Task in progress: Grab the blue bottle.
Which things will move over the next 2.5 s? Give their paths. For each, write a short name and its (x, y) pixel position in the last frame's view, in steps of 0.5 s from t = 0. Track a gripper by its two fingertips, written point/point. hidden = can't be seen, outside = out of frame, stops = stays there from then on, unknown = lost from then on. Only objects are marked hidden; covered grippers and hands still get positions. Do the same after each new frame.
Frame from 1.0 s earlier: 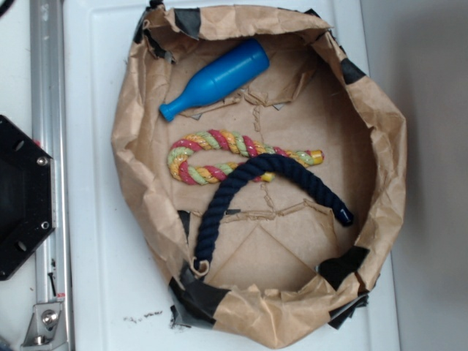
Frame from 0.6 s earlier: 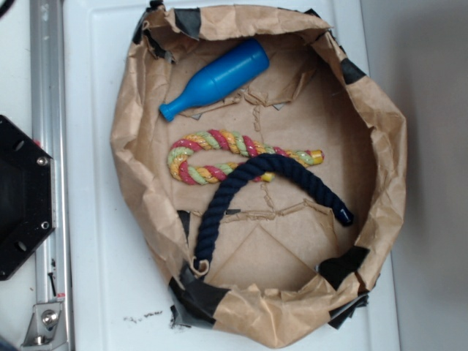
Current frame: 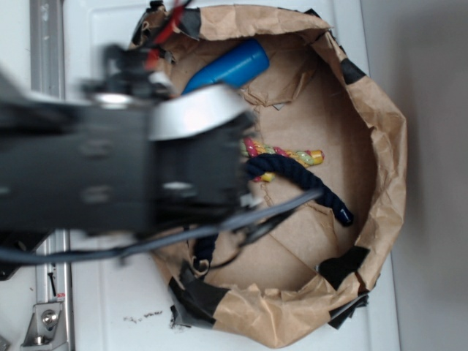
blue bottle: (219, 79) (219, 79) (219, 79) (218, 82) (218, 87) (218, 91)
brown paper bag: (258, 172) (259, 171) (263, 167) (265, 167) (266, 171) (268, 173)
black robot gripper: (150, 84)/(219, 219) (197, 77)/(274, 176) (209, 52)/(257, 140) (216, 47)/(249, 131) (221, 56)/(246, 141) (225, 62)/(244, 148)

